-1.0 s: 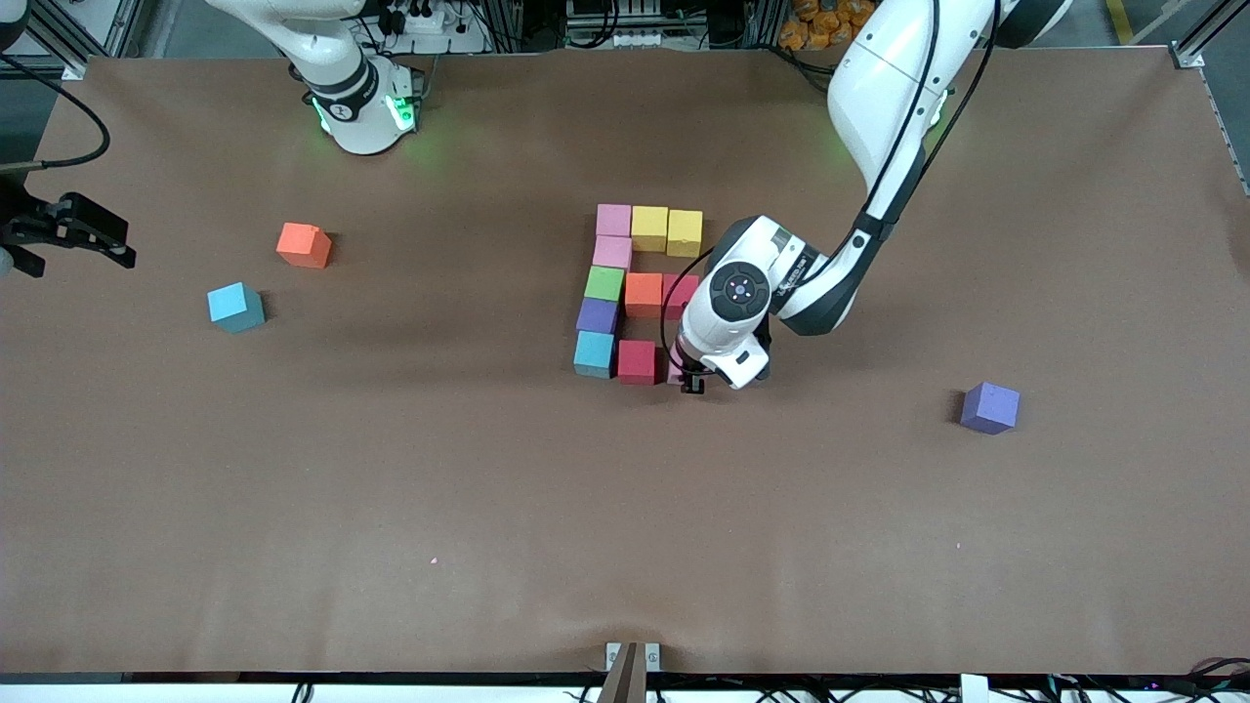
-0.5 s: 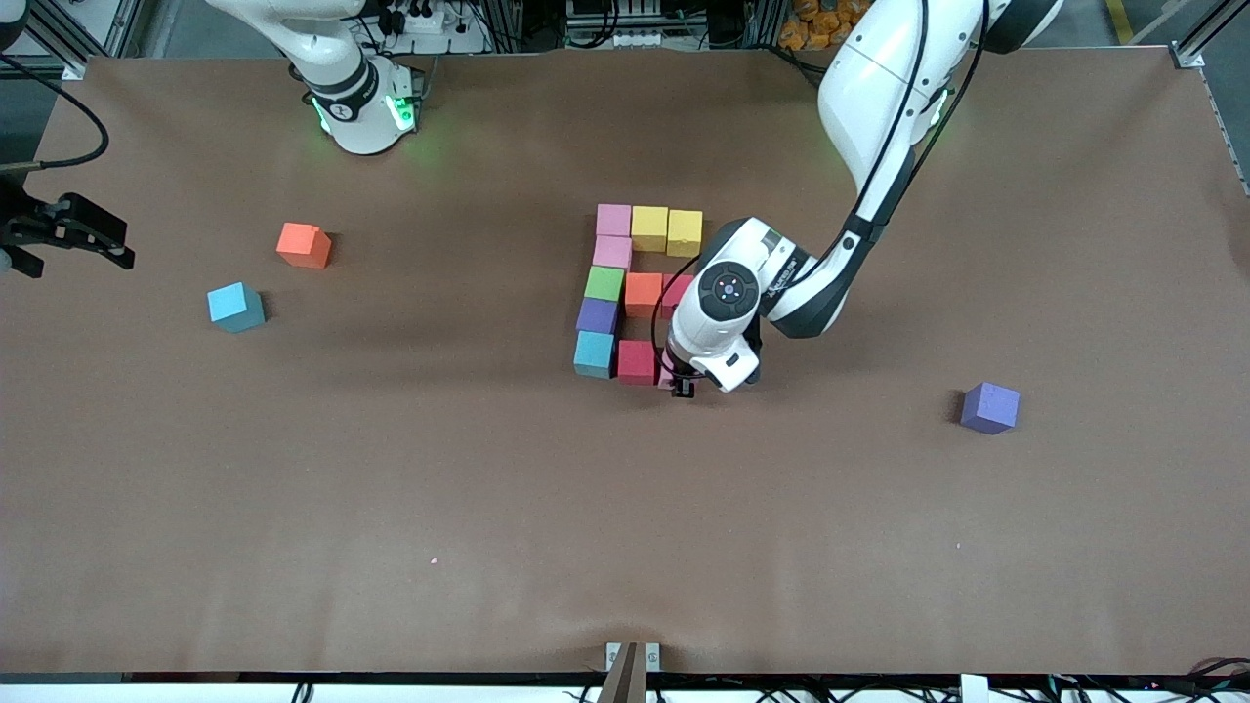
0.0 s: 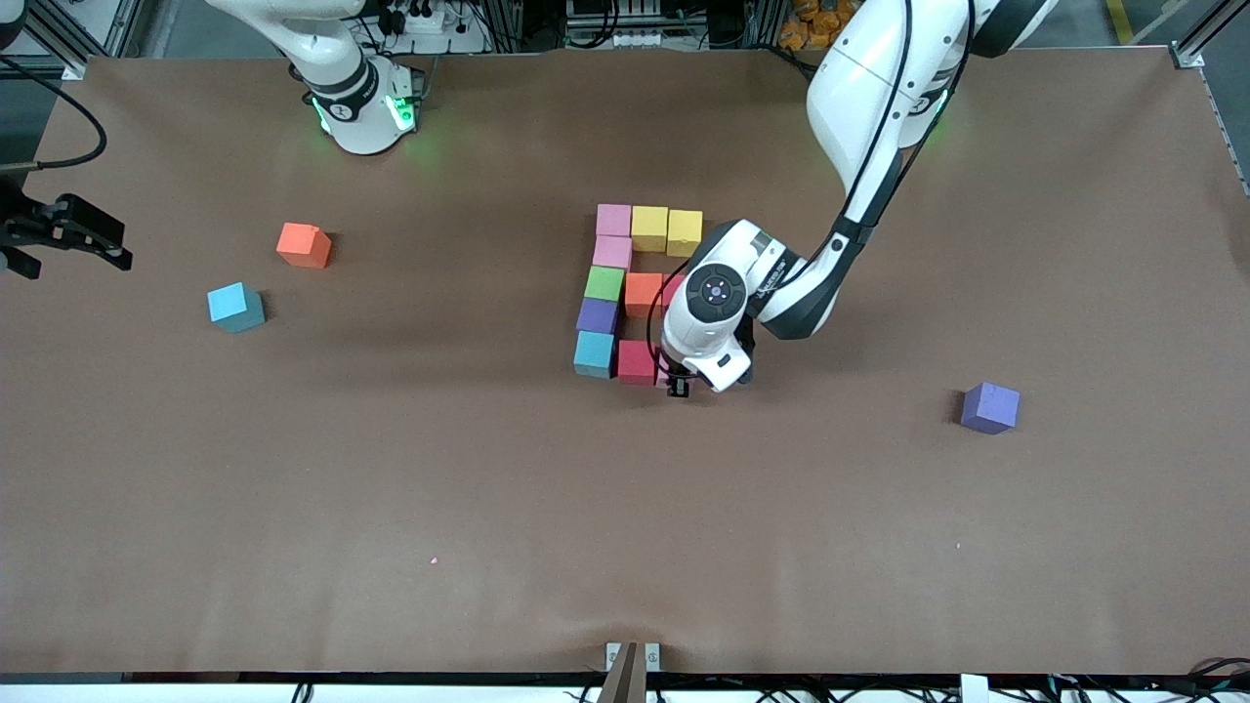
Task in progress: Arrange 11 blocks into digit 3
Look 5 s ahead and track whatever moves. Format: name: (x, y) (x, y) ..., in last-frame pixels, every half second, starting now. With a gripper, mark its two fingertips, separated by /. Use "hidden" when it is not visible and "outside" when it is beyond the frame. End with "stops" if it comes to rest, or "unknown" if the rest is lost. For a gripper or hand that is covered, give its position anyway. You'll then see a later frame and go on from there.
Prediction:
robot's left gripper: (672, 384)/(673, 355) (668, 382)/(668, 353) (662, 377)/(662, 348) (660, 379)/(659, 342) (663, 379)/(664, 329) (686, 375)/(701, 323) (774, 356)/(815, 308) (899, 299)/(963, 264) (973, 258)/(1048, 232) (1040, 239)/(1121, 218) (1030, 213)/(1109, 197)
robot's right gripper: (42, 271)/(127, 263) (42, 271)/(127, 263) (37, 270)/(121, 264) (31, 273)/(116, 267) (15, 264)/(100, 259) (19, 266)/(106, 259) stops

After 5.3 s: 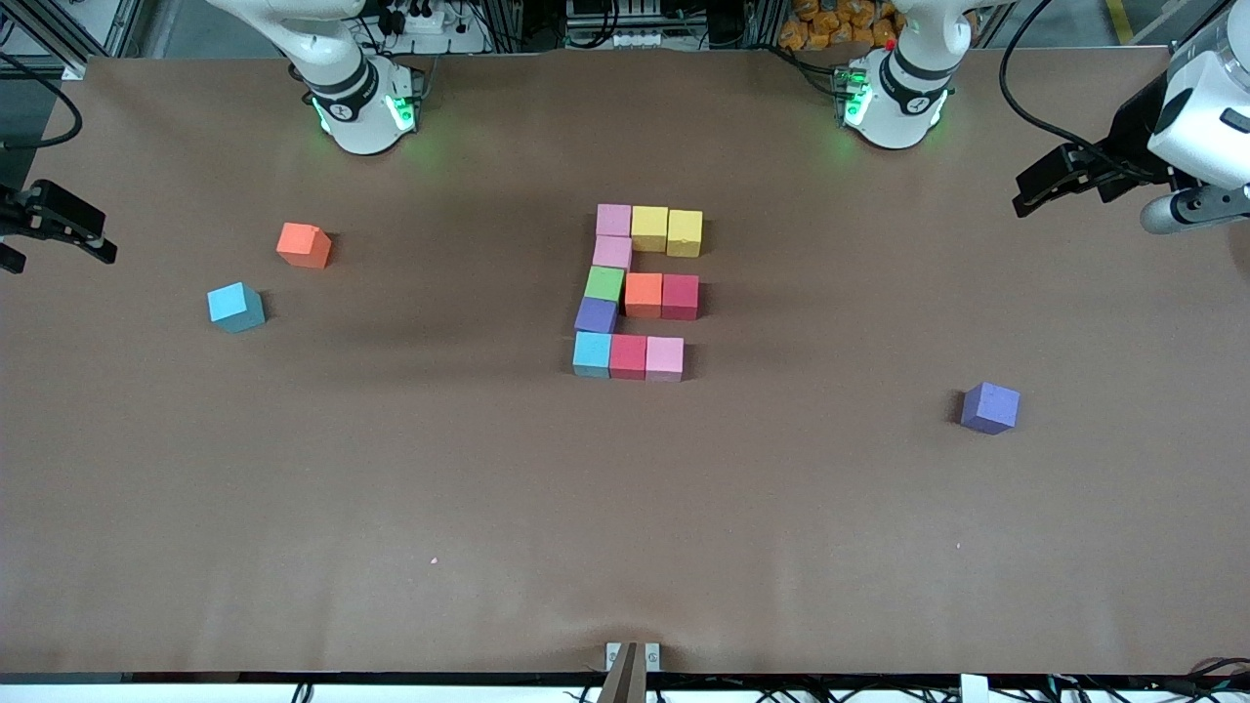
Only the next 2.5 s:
robot's left gripper: (1019, 212)/(1096, 197) (1014, 234)/(1094, 222) (1026, 235)/(1115, 228) (1022, 239)/(1110, 234) (1009, 241)/(1094, 238) (1008, 242)/(1091, 239)
robot's right gripper: (27, 266)/(112, 257) (27, 268)/(112, 259) (40, 272)/(125, 262) (54, 276)/(138, 265) (50, 274)/(136, 263) (64, 288)/(147, 276)

